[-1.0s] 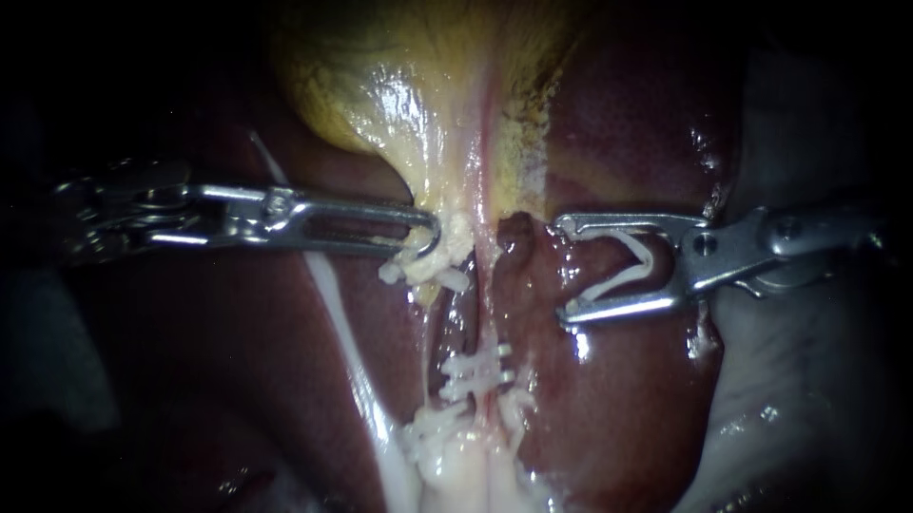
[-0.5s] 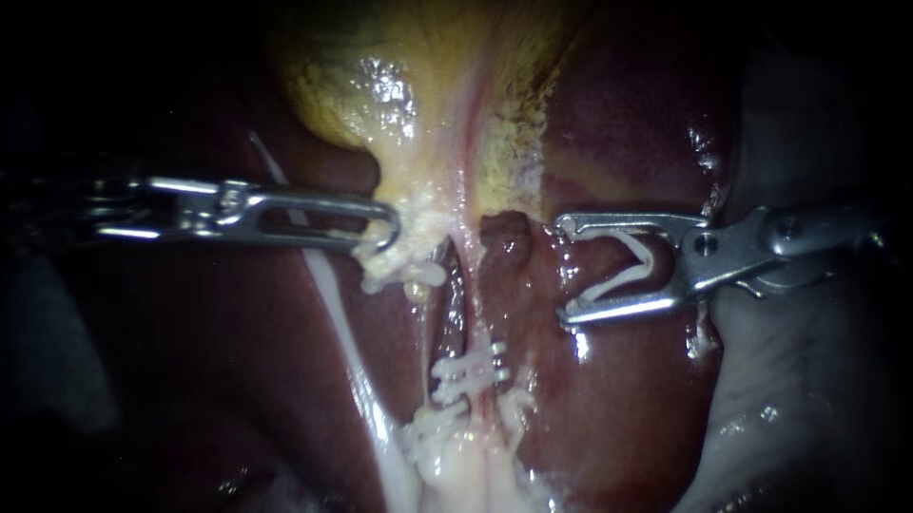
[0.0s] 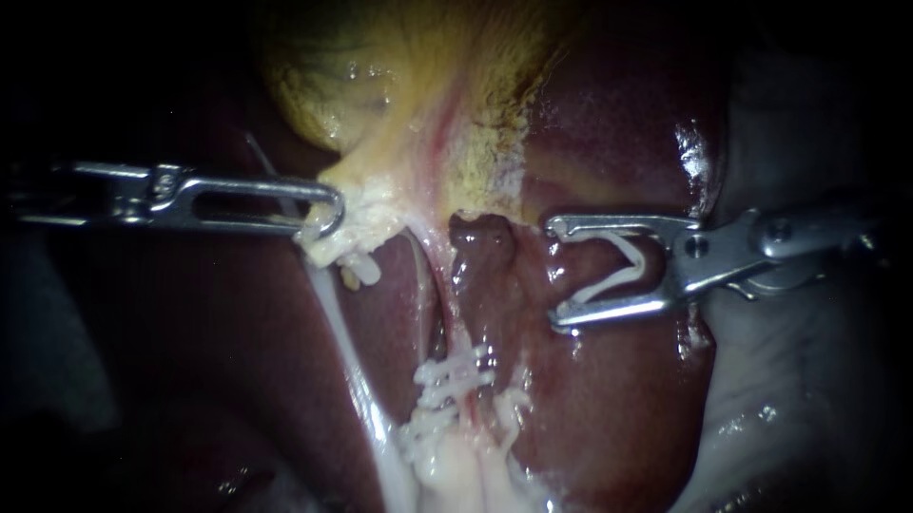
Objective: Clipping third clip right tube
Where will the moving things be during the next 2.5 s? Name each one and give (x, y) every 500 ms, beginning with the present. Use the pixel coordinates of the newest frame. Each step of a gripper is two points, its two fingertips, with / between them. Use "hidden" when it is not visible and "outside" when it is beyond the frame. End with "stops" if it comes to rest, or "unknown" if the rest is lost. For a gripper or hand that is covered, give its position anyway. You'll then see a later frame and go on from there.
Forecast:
white surgical clip: (603, 266) (524, 292) (494, 285) (465, 278) (445, 269) (439, 256)
right gripper: (546, 225)/(551, 321) (476, 256)/(469, 339) (450, 252)/(442, 328) (423, 248)/(414, 316) (404, 246)/(396, 295) (398, 247)/(391, 261)

